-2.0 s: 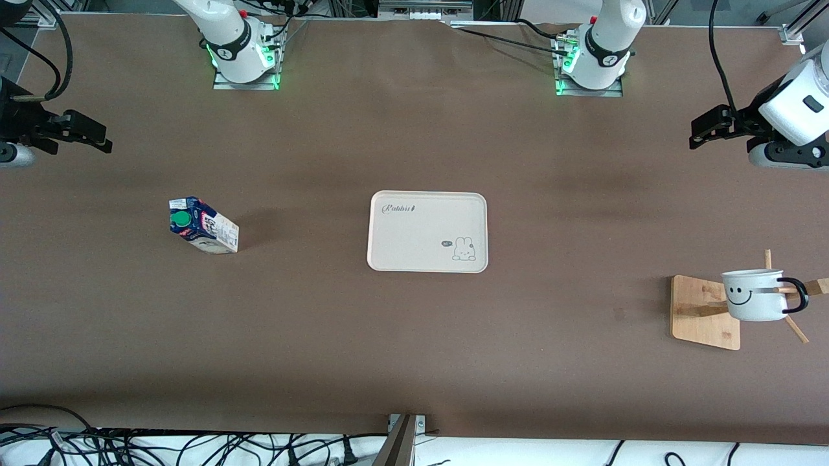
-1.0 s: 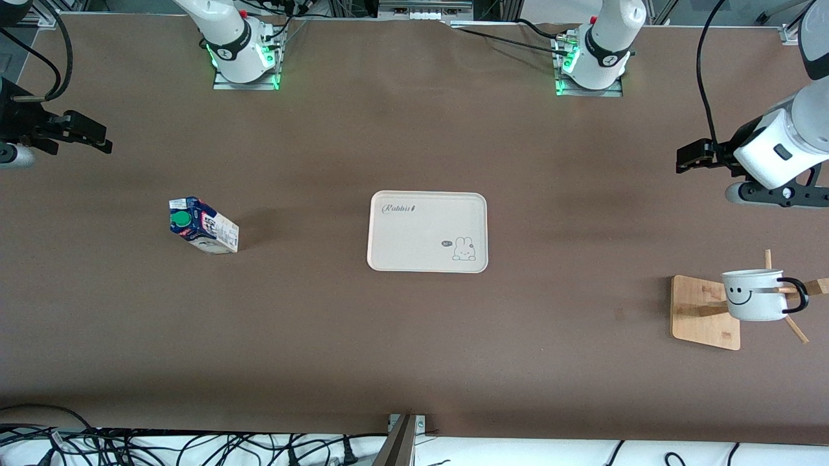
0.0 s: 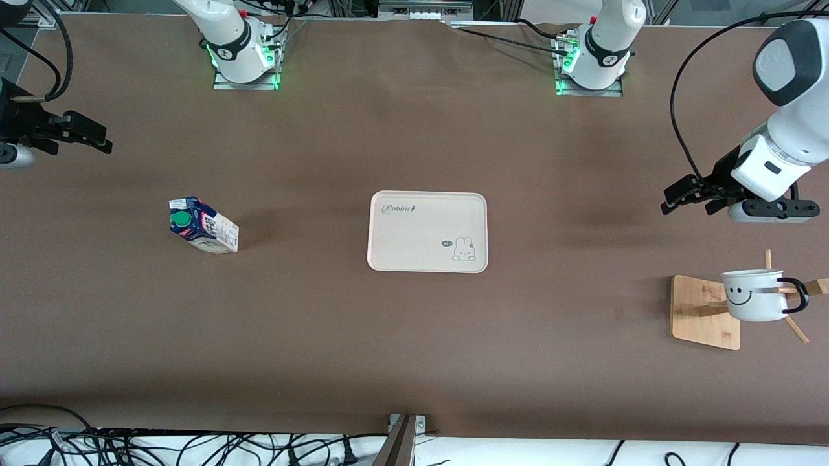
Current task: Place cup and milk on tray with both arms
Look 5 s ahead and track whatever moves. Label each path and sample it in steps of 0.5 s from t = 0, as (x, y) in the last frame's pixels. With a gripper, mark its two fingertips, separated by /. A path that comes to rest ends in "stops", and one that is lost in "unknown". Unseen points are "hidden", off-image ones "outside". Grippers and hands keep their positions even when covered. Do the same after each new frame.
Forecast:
robot's left gripper: (664, 210)/(704, 211) (664, 245)/(704, 244) (678, 255)/(719, 253) (672, 252)/(713, 250) (683, 252)/(724, 249) (700, 265)/(743, 262) (702, 278)/(746, 274) (714, 293)/(760, 289) (713, 292)/(757, 286) (708, 285)/(752, 280) (721, 286)/(755, 282)

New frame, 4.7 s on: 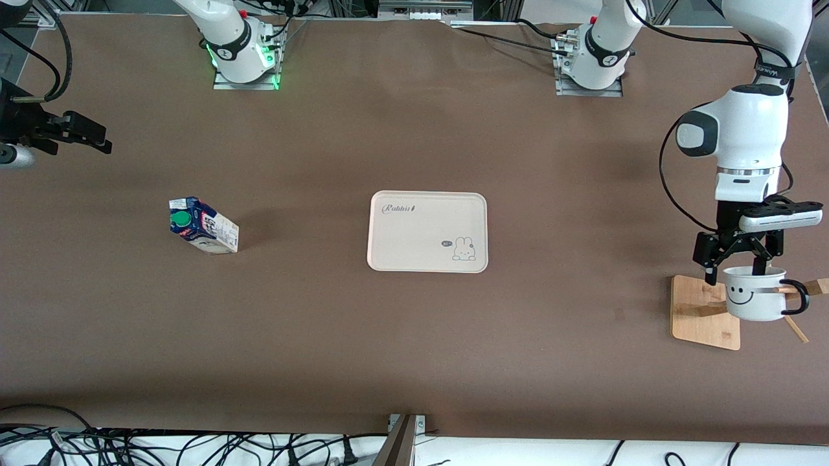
white smiley mug: (759, 294) (760, 295) (764, 294) (760, 293) (756, 292) (751, 291) (746, 288) (740, 286) (696, 273) (616, 244) (565, 235)
robot's left gripper: (713, 284)/(757, 279) (727, 288)/(749, 285) (733, 288)/(736, 287) (734, 288)/(737, 287) (734, 285)/(737, 285) (719, 284)/(722, 284) (713, 283)/(716, 283) (711, 278)/(714, 278) (672, 269)/(675, 269) (595, 226)/(598, 227) (549, 218)/(552, 219)

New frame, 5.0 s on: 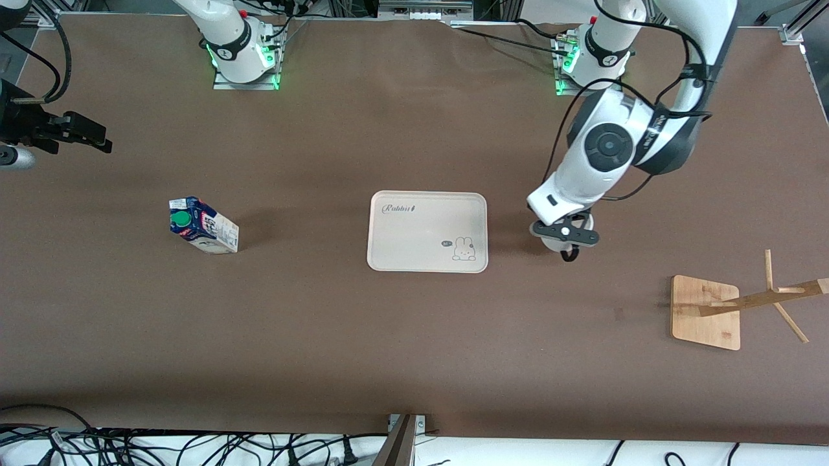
white smiley mug: (561, 234) (516, 215) (484, 195) (472, 201) (458, 204) (460, 209) (463, 213) (465, 218) stops
robot's left gripper: (544, 218)/(547, 218) (493, 202)/(496, 202) (459, 186)/(461, 187) (445, 193)/(448, 193) (433, 193)/(436, 194) (440, 200)/(443, 200) (445, 210)/(448, 210) (446, 211)/(449, 211) (438, 211)/(456, 214) (433, 208)/(471, 213) (495, 204)/(539, 210)
robot's right gripper: (59, 149)/(108, 148) (59, 149)/(108, 148) (58, 148)/(107, 148) (57, 148)/(106, 148) (57, 148)/(106, 148) (57, 148)/(106, 148) (57, 148)/(106, 148) (57, 148)/(106, 148) (58, 149)/(107, 148) (68, 144)/(116, 143) (94, 169)/(140, 166)

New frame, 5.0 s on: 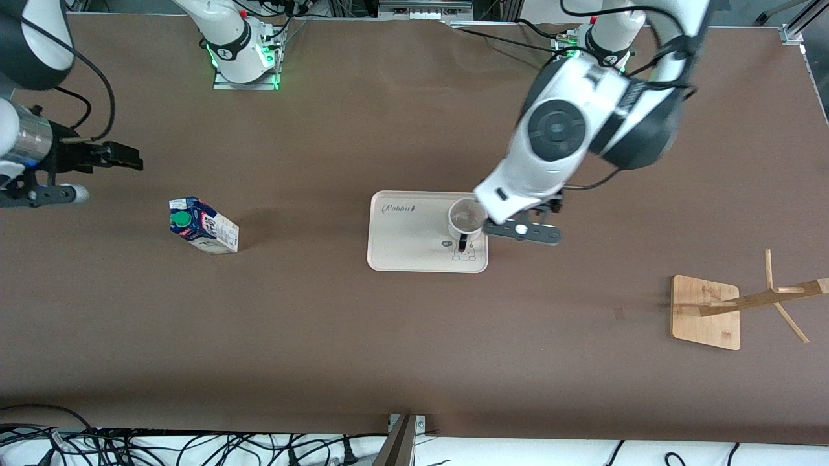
blue and white milk carton: (205, 227) (205, 227) (205, 227) (205, 227) (205, 228) (207, 227) (245, 215) (337, 208) (377, 214) (386, 218) (392, 216)
robot's left gripper: (490, 203)/(533, 210) (586, 210)/(635, 210) (648, 213)/(700, 216) (684, 207)/(735, 207) (668, 200)/(720, 205) (667, 192)/(719, 197) (684, 179)/(738, 183) (701, 157)/(760, 161) (703, 163)/(758, 168) (709, 171)/(763, 182) (707, 161)/(762, 172)
robot's right gripper: (92, 167)/(138, 165) (126, 205)/(168, 201) (148, 216)/(188, 212) (159, 215)/(198, 211) (179, 217)/(202, 214) (189, 218)/(201, 216) (232, 201)/(243, 199) (333, 195)/(344, 196) (370, 203)/(381, 203) (382, 208)/(392, 207) (387, 206)/(399, 205)

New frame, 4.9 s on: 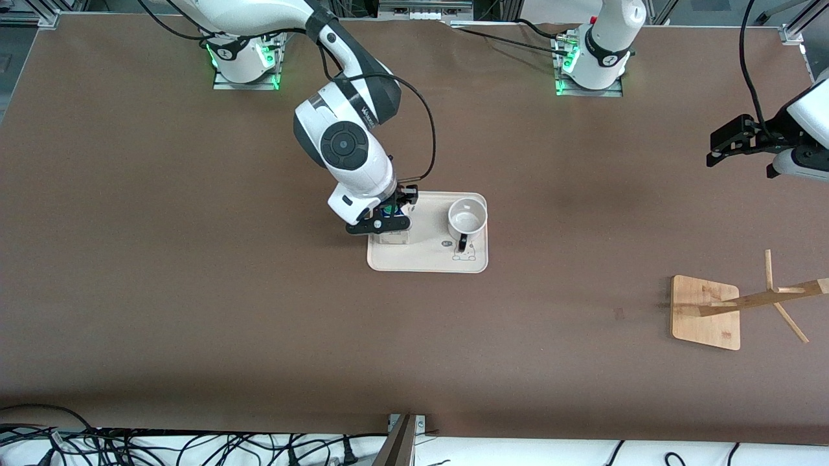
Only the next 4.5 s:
robot's right gripper: (387, 206)/(398, 205) (375, 207)/(408, 205) (359, 204)/(399, 199) (264, 198)/(311, 196) (184, 188)/(232, 184) (122, 185)/(169, 183) (95, 148)/(144, 148) (68, 150)/(117, 152) stops

